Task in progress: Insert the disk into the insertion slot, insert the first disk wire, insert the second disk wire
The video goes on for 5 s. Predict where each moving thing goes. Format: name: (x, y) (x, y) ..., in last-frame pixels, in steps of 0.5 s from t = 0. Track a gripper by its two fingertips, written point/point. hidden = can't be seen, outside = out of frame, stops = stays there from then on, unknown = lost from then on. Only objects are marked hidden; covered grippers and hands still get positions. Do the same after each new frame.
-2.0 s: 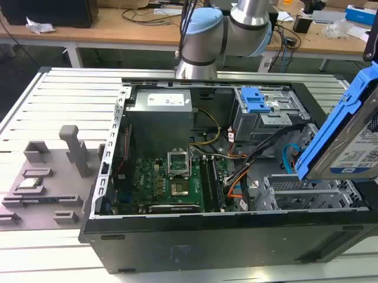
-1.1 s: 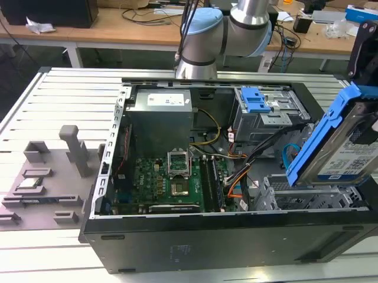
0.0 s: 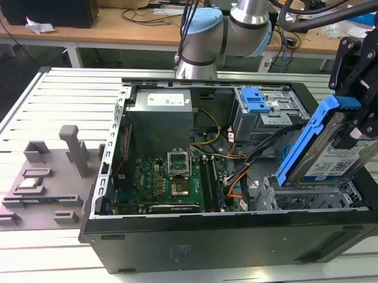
hard disk in blue caddy: (342, 143) (338, 146) (335, 148) (331, 150) (326, 154) (322, 159) (319, 163) (316, 167) (311, 174) (305, 183) (298, 191)
black two-finger gripper: (337, 136)/(341, 146) (333, 138)/(337, 148) (329, 140)/(333, 150) (326, 141)/(330, 152) (323, 146)/(326, 156) (319, 150)/(322, 160) (316, 155)/(319, 164) (313, 160)/(316, 169) (311, 160)/(314, 170) (309, 157)/(312, 169) (308, 155)/(311, 167)

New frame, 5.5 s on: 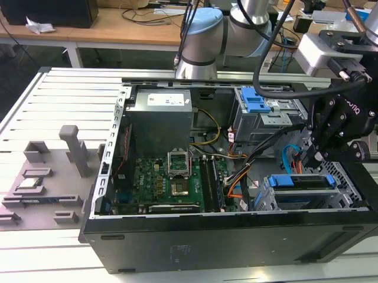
black two-finger gripper: (306, 152)/(310, 166) (308, 149)/(313, 162) (311, 146)/(316, 158) (312, 144)/(318, 155) (312, 145)/(318, 156) (311, 145)/(317, 157) (311, 146)/(317, 157) (308, 150)/(314, 160) (307, 152)/(311, 162) (307, 155)/(310, 160) (309, 160)/(311, 164)

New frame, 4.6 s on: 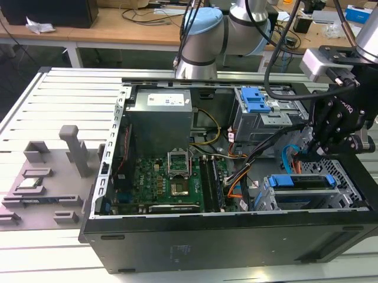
multicolored power cable with black plug: (301, 162) (303, 164) (307, 167) (307, 169) stops
black two-finger gripper: (307, 155)/(309, 160) (310, 162)/(312, 166) (314, 169)/(316, 173) (315, 172)/(317, 176) (315, 174)/(317, 178) (314, 175)/(316, 179) (316, 170)/(319, 178) (318, 164)/(323, 175) (320, 156)/(325, 166) (321, 149)/(327, 159) (321, 149)/(327, 159)

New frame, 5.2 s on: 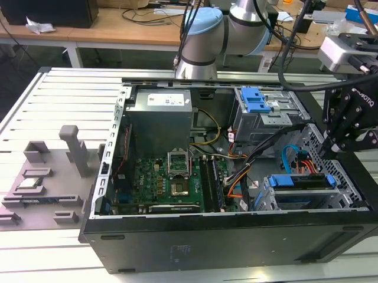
black two-finger gripper: (321, 149)/(327, 159) (317, 150)/(322, 160) (312, 151)/(317, 161) (307, 152)/(312, 162) (301, 153)/(306, 163) (296, 154)/(300, 165) (296, 156)/(299, 163) (297, 159)/(299, 163) (298, 163)/(300, 167) (299, 168)/(301, 172) (301, 172)/(302, 176)

